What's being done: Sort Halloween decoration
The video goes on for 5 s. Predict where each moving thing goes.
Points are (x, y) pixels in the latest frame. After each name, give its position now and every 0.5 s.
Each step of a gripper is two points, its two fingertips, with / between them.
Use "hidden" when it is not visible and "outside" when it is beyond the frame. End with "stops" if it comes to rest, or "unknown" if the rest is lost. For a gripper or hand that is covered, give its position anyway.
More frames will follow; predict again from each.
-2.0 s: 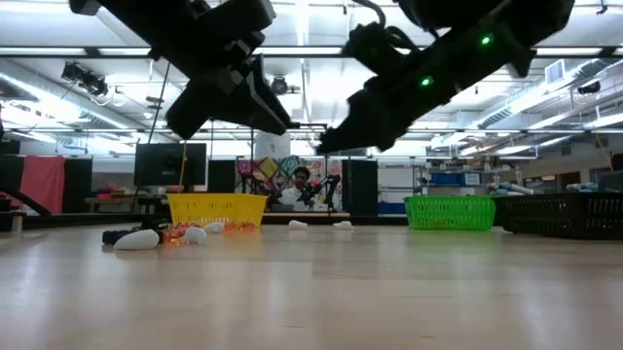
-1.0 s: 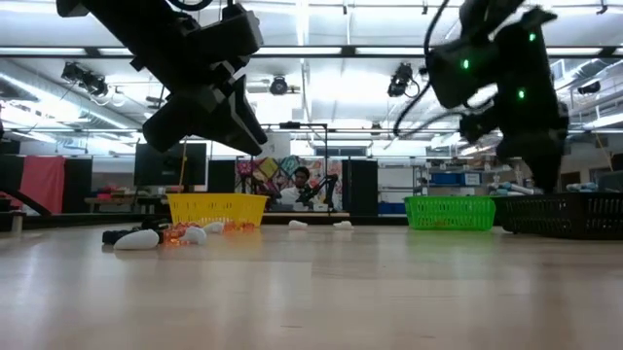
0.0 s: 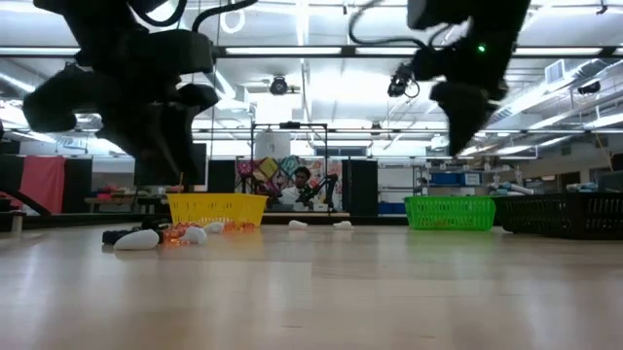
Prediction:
black spider toy: (155, 226) (155, 226) (155, 226) (155, 226) (156, 228) (155, 221) (214, 172) (275, 125) (318, 93) (319, 90) (320, 87)
robot's left gripper: (191, 178)/(177, 183) (167, 196)/(151, 200) (162, 210)/(147, 214) (157, 211)/(151, 213) (158, 229)/(146, 233) (152, 230)/(152, 230) (206, 167)/(206, 167) (289, 95)/(289, 95) (322, 79)/(322, 79) stops
robot's right gripper: (452, 156)/(458, 151) (379, 177)/(384, 172) (349, 167)/(356, 164) (335, 154)/(342, 152) (333, 152)/(340, 151) (337, 155)/(343, 153) (327, 159)/(333, 159) (319, 144)/(323, 147) (313, 129)/(317, 132) (309, 116)/(312, 118) (309, 116)/(310, 117)

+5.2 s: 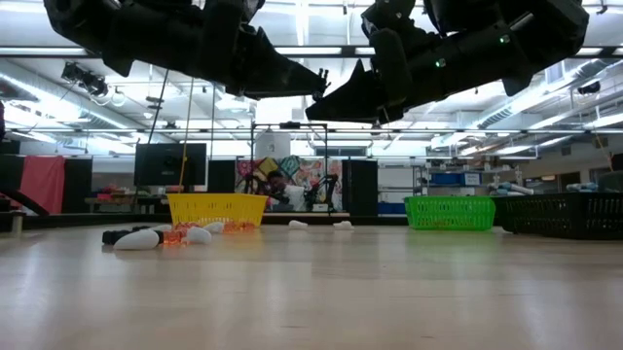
black spider toy: (320, 86) (327, 80) (333, 78) (335, 75) (353, 65) (371, 55) (400, 161) (423, 246) (402, 246) (371, 247) (371, 247)
robot's left gripper: (322, 86)/(322, 83) (321, 90)/(321, 88) (322, 87)/(322, 87) (322, 87)/(322, 86) (337, 68)/(337, 68) (369, 56)/(369, 56) (383, 80)/(383, 80) (332, 142)/(332, 142) (325, 146)/(325, 146) (324, 154)/(324, 154) (292, 168)/(292, 168)
robot's right gripper: (309, 115)/(309, 115) (307, 109)/(307, 110) (307, 110)/(308, 110) (306, 107)/(307, 108) (310, 99)/(310, 100) (336, 90)/(336, 91) (391, 97)/(391, 99) (409, 207)/(398, 208) (430, 242)/(404, 236) (418, 263)/(397, 255) (385, 211)/(366, 209)

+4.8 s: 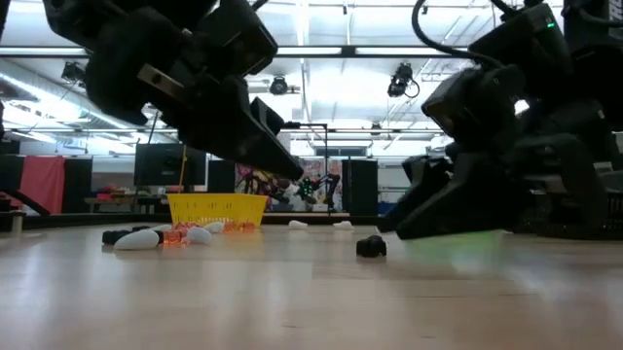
robot's left gripper: (295, 170)/(295, 170) (299, 172)/(299, 172) (270, 186)/(270, 186) (263, 185)/(263, 185) (253, 191)/(253, 191) (247, 190)/(247, 190) (246, 190)/(246, 190) (246, 190)/(246, 190) (245, 169)/(245, 169) (206, 160)/(206, 160) (164, 178)/(164, 178)
robot's right gripper: (403, 235)/(384, 230) (370, 194)/(351, 194) (345, 254)/(324, 244) (343, 275)/(336, 271) (360, 251)/(356, 250) (414, 201)/(412, 201) (471, 173)/(471, 172) (522, 177)/(524, 176) (531, 182)/(536, 178) (435, 140)/(439, 140) (336, 119)/(339, 125)

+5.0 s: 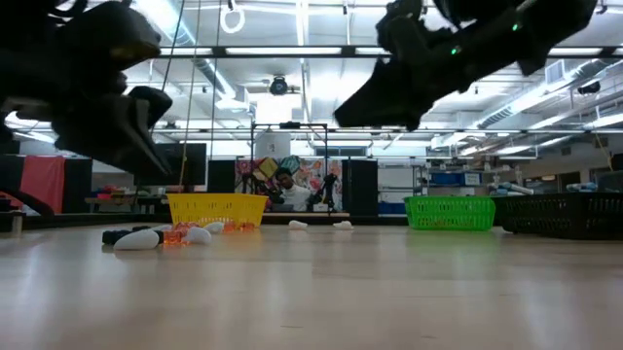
translucent orange pumpkin toy: (193, 230) (193, 230) (193, 230) (193, 230) (193, 230) (193, 230) (232, 234) stops
robot's left gripper: (164, 178)/(164, 178) (151, 200)/(151, 200) (157, 217)/(149, 222) (147, 227)/(134, 232) (140, 198)/(127, 203) (138, 158)/(125, 159) (132, 158)/(119, 159) stops
robot's right gripper: (336, 119)/(339, 125) (278, 158)/(283, 161) (272, 152)/(276, 157) (215, 156)/(223, 164) (184, 185)/(193, 189) (161, 212)/(172, 212) (180, 238)/(189, 235) (186, 242)/(190, 240) (213, 234)/(216, 231) (307, 194)/(309, 189) (382, 189)/(385, 184)

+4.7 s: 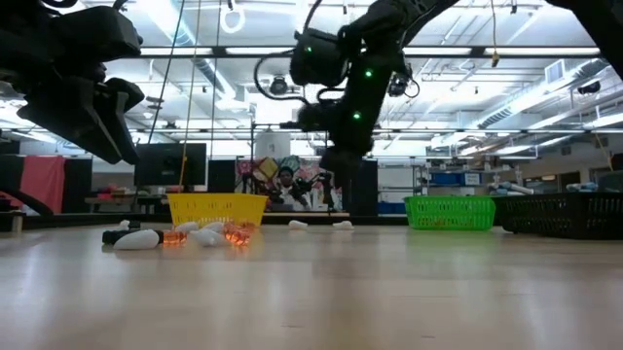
white ghost toy: (343, 225) (343, 225) (343, 225) (343, 225) (343, 225) (343, 225) (343, 225) (341, 225) (328, 218) hidden hidden
robot's left gripper: (131, 159)/(118, 160) (131, 159)/(118, 160) (131, 159)/(118, 160) (130, 160)/(117, 161) (134, 159)/(122, 160) (133, 159)/(121, 160) (137, 160)/(125, 161) (137, 160)/(125, 161) (137, 160)/(125, 161) (137, 159)/(125, 161) (157, 151)/(151, 153)
robot's right gripper: (338, 188)/(340, 183) (403, 185)/(405, 180) (420, 198)/(424, 191) (412, 188)/(416, 178) (341, 191)/(347, 187) (341, 216)/(347, 215) (339, 227)/(345, 226) (339, 229)/(342, 228) (326, 221)/(328, 221) (277, 177)/(280, 179) (249, 137)/(252, 140)

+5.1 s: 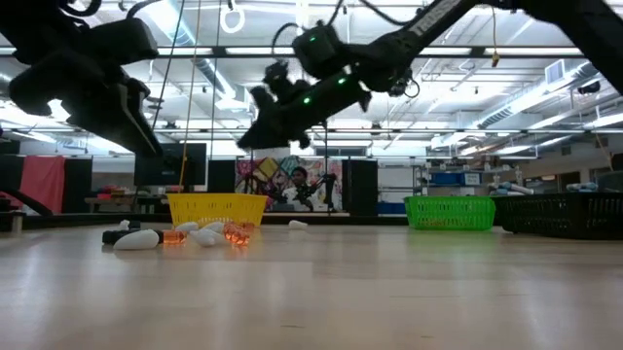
white ghost toy: (298, 225) (298, 225) (298, 225) (298, 225) (299, 224) (301, 224) (299, 225) (292, 225) (288, 226) (278, 226) (274, 226)
robot's left gripper: (159, 153)/(154, 155) (140, 168)/(136, 170) (138, 169)/(133, 172) (148, 165)/(143, 168) (156, 160)/(152, 162) (157, 160)/(151, 161) (155, 161)/(149, 161) (153, 162)/(147, 163) (150, 163)/(143, 164) (144, 166)/(137, 166) (140, 168)/(133, 167)
robot's right gripper: (238, 144)/(242, 146) (221, 176)/(227, 178) (239, 169)/(246, 172) (285, 213)/(294, 212) (289, 214)/(302, 214) (290, 224)/(302, 223) (297, 229)/(304, 228) (295, 229)/(298, 228) (294, 228)/(296, 228) (290, 226)/(290, 226) (287, 225)/(288, 224)

